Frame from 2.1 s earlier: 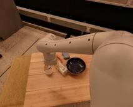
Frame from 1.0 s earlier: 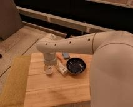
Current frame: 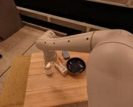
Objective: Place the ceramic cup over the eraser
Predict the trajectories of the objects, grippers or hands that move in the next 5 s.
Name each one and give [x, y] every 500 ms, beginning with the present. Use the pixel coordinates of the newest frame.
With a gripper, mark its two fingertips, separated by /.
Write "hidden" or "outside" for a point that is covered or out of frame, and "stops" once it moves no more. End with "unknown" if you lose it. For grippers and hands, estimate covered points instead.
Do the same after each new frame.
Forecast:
robot's right gripper: [47, 66]/[60, 65] [44, 65]/[56, 62] [41, 61]/[52, 58] [40, 61]/[52, 57] [41, 61]/[52, 58] [40, 65]/[51, 61] [40, 66]/[51, 62] [40, 67]/[51, 63] [41, 68]/[52, 64] [42, 68]/[53, 64] [44, 67]/[50, 65]

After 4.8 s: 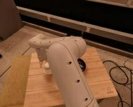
small white ceramic cup: [48, 68] [47, 68] [46, 65] [46, 62] [45, 58] [39, 57] [40, 52] [42, 48] [43, 48] [44, 50] [46, 52]
robot's right gripper: [43, 68]/[52, 64] [46, 66]/[48, 65] [46, 60]/[47, 60] [45, 55]/[46, 55] [45, 56]/[46, 55] [40, 55]/[41, 54] [40, 51]/[40, 50] [43, 46]/[44, 45] [42, 45]/[43, 45] [45, 49]/[46, 49] [46, 51]/[47, 50]

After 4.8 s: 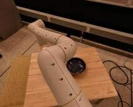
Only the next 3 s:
small white ceramic cup: [46, 51] [46, 53] [47, 53] [47, 53] stops
robot's right gripper: [46, 50]/[47, 50] [46, 52]/[48, 51] [43, 53]/[51, 51] [42, 53]/[51, 50] stops

